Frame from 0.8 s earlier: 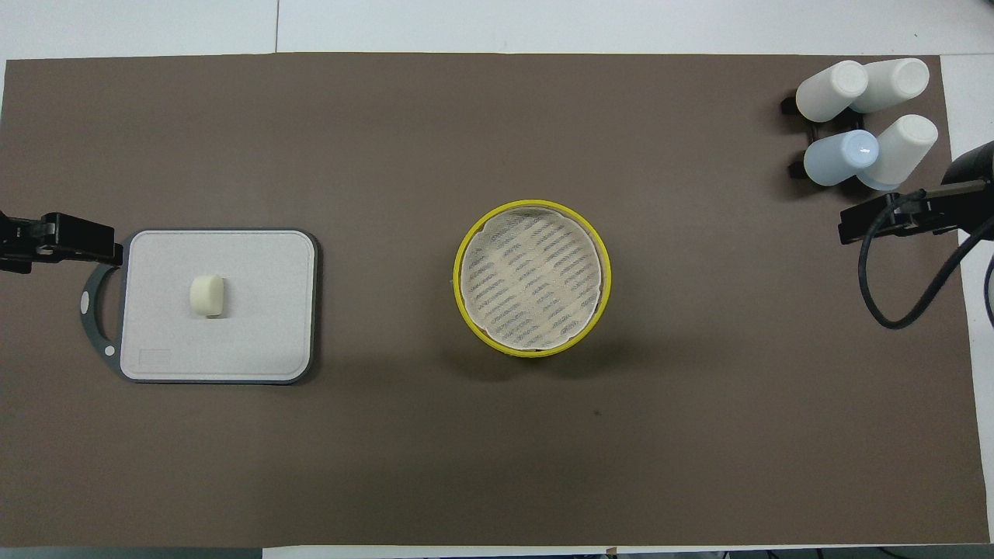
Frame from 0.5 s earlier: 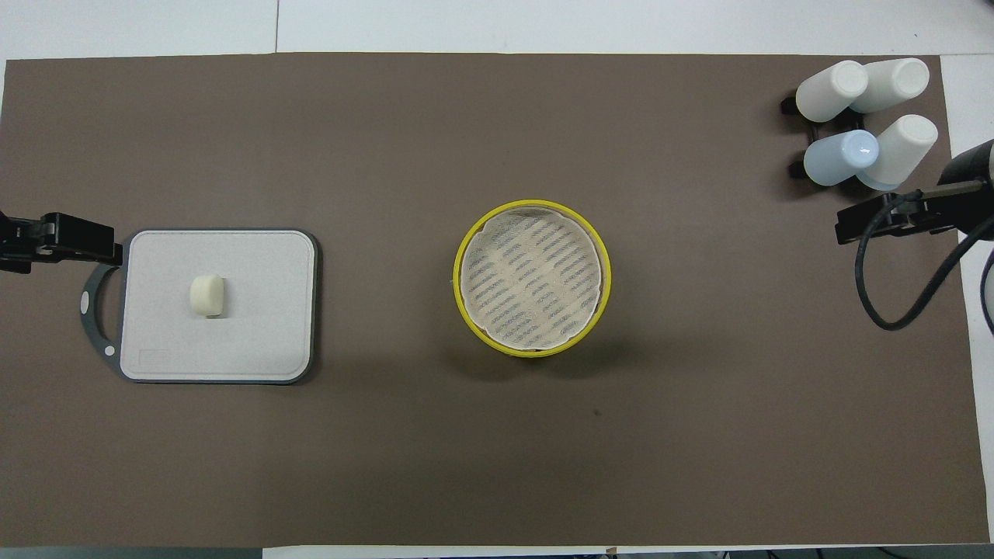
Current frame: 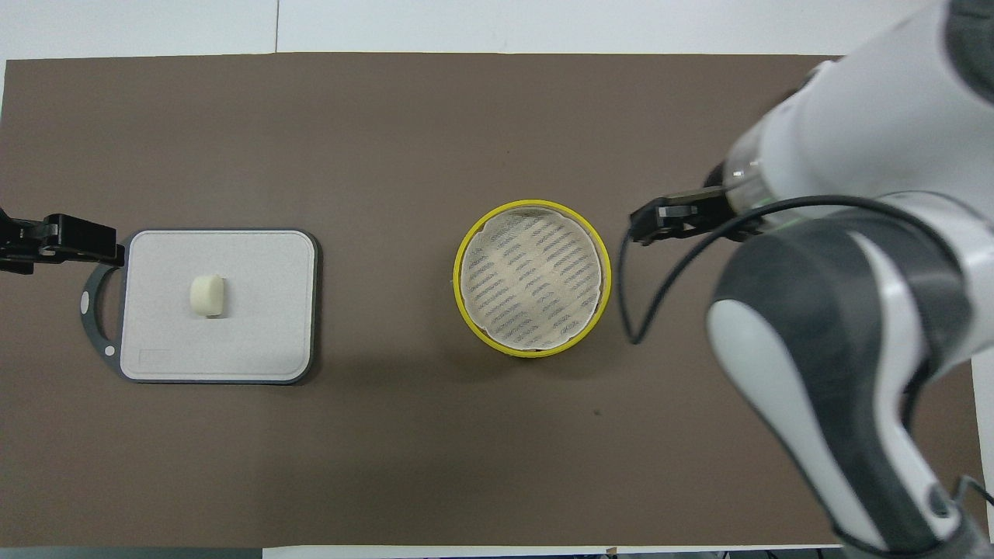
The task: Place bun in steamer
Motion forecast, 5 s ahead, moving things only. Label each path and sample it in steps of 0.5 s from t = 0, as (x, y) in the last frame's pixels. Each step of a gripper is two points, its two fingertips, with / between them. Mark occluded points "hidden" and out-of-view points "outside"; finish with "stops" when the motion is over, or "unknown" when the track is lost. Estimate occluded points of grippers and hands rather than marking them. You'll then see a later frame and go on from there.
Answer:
small white bun: (207, 295) (207, 295) (207, 295) (207, 295) (202, 290) (203, 258) hidden hidden hidden (511, 284) hidden
yellow-rimmed steamer lid with cloth liner: (531, 278) (531, 278) (531, 278) (532, 278) (536, 277) (586, 251) (676, 227) (746, 212) (739, 221) (709, 218) (607, 248)
robot's left gripper: (114, 255)/(28, 263) (172, 282)/(107, 288) (224, 298)/(168, 302) (220, 293)/(187, 294) (208, 291)/(197, 291) (222, 245)/(209, 248) (448, 252)/(436, 259) (527, 280)/(517, 286) (528, 271)/(501, 286) (475, 233)/(421, 267) (258, 219)/(184, 247)
robot's right gripper: (721, 227)/(644, 236) (484, 260)/(416, 269) (490, 275)/(430, 283) (481, 289)/(448, 294) (463, 293)/(458, 294) (510, 261)/(504, 262) (655, 226)/(649, 228) (678, 232)/(673, 234) (677, 239)/(672, 241) (659, 234)/(653, 236) (522, 271)/(516, 272)

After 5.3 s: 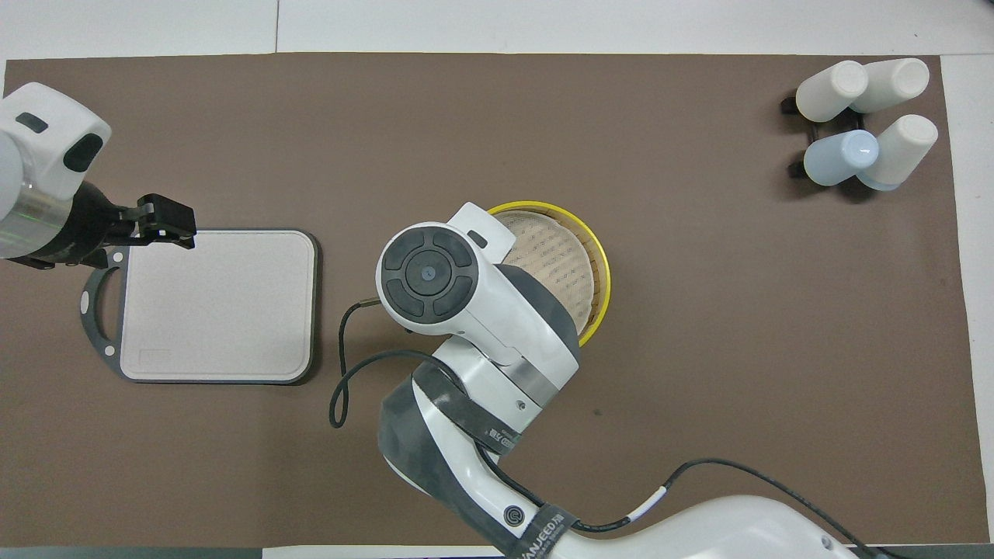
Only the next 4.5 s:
robot's left gripper: (185, 239)/(103, 258) (126, 266)/(38, 276) (129, 269)/(41, 277) (127, 267)/(41, 277) (143, 262)/(60, 272) (128, 252)/(42, 262) stops
robot's right gripper: (452, 295)/(446, 296) (462, 280)/(457, 280) (463, 286)/(458, 287) (460, 287)/(455, 287) (463, 282)/(444, 284) (516, 249)/(454, 253) (755, 224)/(672, 227) (895, 238)/(803, 247) (908, 231)/(818, 239) (920, 232)/(830, 237)

